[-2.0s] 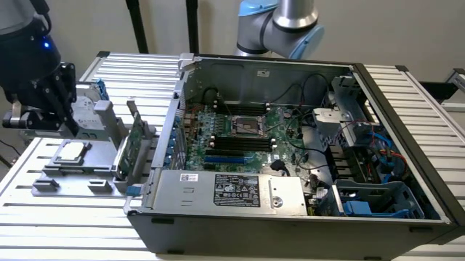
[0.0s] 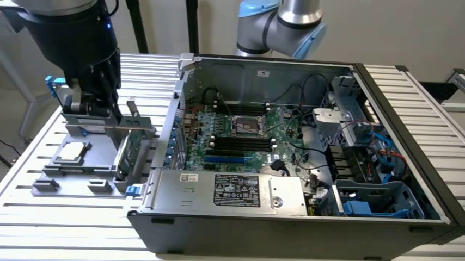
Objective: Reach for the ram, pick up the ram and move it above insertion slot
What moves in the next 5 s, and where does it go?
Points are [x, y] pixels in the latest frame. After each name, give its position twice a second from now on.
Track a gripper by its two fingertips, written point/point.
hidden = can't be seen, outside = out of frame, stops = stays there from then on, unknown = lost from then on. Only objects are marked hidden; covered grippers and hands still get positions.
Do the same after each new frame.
green RAM stick: [107, 124] [120, 122] [133, 121] [147, 120] [161, 120] [176, 120] [190, 120] [203, 119] [216, 118] [223, 113] [228, 107]
gripper: [113, 121]/[112, 122] [125, 120]/[125, 122] [138, 119]/[138, 121] [152, 119]/[151, 121] [166, 119]/[166, 121] [181, 119]/[181, 121] [196, 119]/[196, 121] [210, 120]/[210, 121] [222, 119]/[222, 120] [229, 114]/[230, 115] [234, 107]/[234, 108]

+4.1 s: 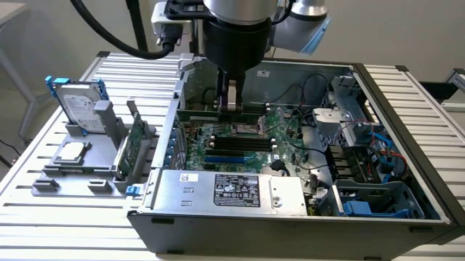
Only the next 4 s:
green RAM stick: [219, 117] [224, 111] [229, 105] [233, 98] [237, 94] [240, 90] [243, 89] [245, 89] [246, 88]
gripper: [224, 118]/[224, 120] [230, 112]/[231, 114] [235, 105]/[235, 107] [238, 99]/[238, 100] [242, 93]/[242, 94] [246, 89]/[246, 90] [251, 88]/[251, 89] stops

